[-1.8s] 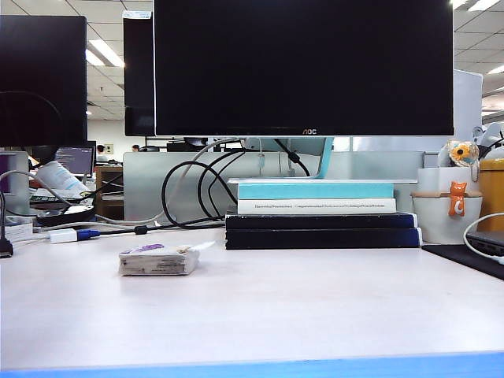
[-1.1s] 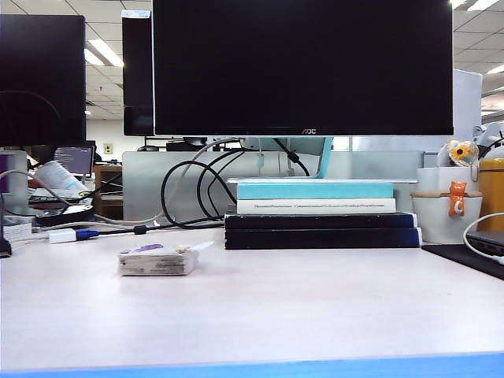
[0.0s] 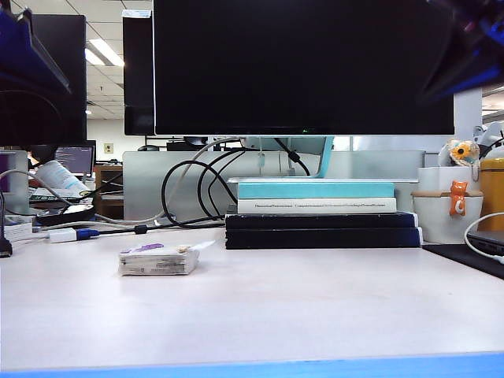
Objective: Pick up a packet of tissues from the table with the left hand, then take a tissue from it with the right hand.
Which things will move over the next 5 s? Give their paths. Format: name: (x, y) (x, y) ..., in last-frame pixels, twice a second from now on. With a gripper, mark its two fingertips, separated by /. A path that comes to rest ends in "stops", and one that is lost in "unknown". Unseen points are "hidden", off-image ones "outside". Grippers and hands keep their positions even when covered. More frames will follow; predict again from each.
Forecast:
white and purple tissue packet: (157, 260) (157, 260) (157, 260) (157, 260) (157, 260) (165, 257) (177, 229) (209, 182) (251, 122) (287, 85) (311, 67)
folded beige tissue: (159, 252) (159, 252) (159, 252) (159, 252) (159, 252) (166, 249) (177, 220) (209, 173) (250, 112) (285, 73) (309, 55)
robot's left gripper: (65, 81)/(65, 92) (107, 125)/(100, 139) (119, 185)/(103, 207) (144, 189)/(127, 213) (141, 238)/(123, 262) (145, 253)/(130, 278) (153, 243)/(147, 257) (186, 180)/(183, 188) (229, 145)/(227, 156) (258, 92)/(259, 93) (282, 62)/(286, 64)
robot's right gripper: (420, 97)/(420, 97) (383, 96)/(384, 96) (389, 105)/(389, 106) (381, 138)/(382, 138) (374, 130)/(374, 131) (373, 129)/(373, 129) (372, 128)/(372, 128) (347, 78)/(347, 78) (342, 11)/(342, 12) outside (348, 4)/(350, 11)

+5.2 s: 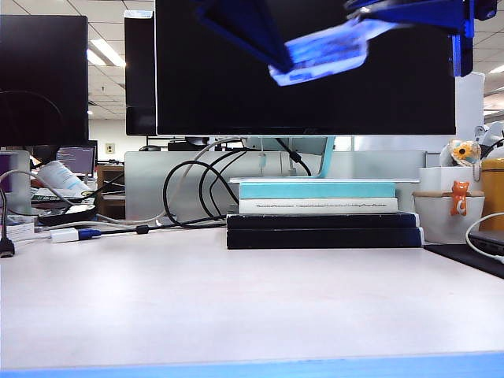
white and purple tissue packet: (319, 54) (311, 65) (314, 64) (320, 63) (289, 83) (233, 112) (176, 267) (161, 276) stops
folded beige tissue: (317, 42) (310, 52) (313, 51) (320, 49) (324, 63) (348, 100) (380, 160) (387, 220) (404, 263) (384, 272) (416, 261)
robot's left gripper: (287, 57)/(292, 60) (278, 64)/(283, 71) (279, 63)/(285, 70) (289, 57)/(295, 63) (246, 81)/(249, 91) (201, 104)/(206, 111) (167, 201)/(177, 214) (183, 177)/(203, 185) (179, 158)/(202, 165) (150, 94)/(183, 99) (145, 97)/(179, 100)
robot's right gripper: (349, 4)/(351, 14) (351, 20)/(354, 33) (356, 34)/(359, 47) (357, 39)/(358, 41) (358, 34)/(358, 35) (378, 76)/(379, 77) (401, 135)/(402, 136) (395, 221)/(395, 221) (396, 235)/(425, 246) (379, 235)/(407, 248) (404, 236)/(438, 239)

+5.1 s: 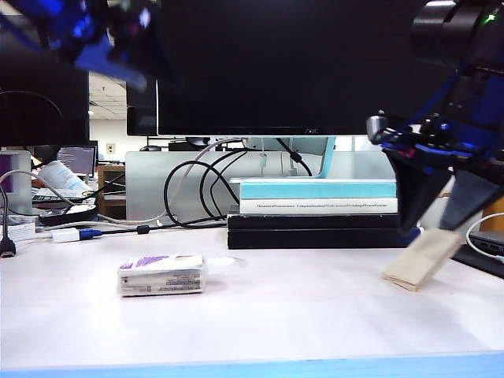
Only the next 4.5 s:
folded beige tissue: (423, 259) (416, 256) (401, 252) (369, 254) (410, 274) (424, 280) stops
robot's left gripper: (142, 78)/(178, 80) (135, 85)/(171, 88) (137, 78)/(173, 81) (137, 74)/(172, 77) (82, 14)/(126, 17) outside outside outside outside outside
robot's right gripper: (397, 230)/(434, 233) (363, 220)/(417, 225) (348, 210)/(403, 227) (352, 209)/(409, 230) (359, 99)/(411, 115) (422, 27)/(467, 33) outside outside outside outside

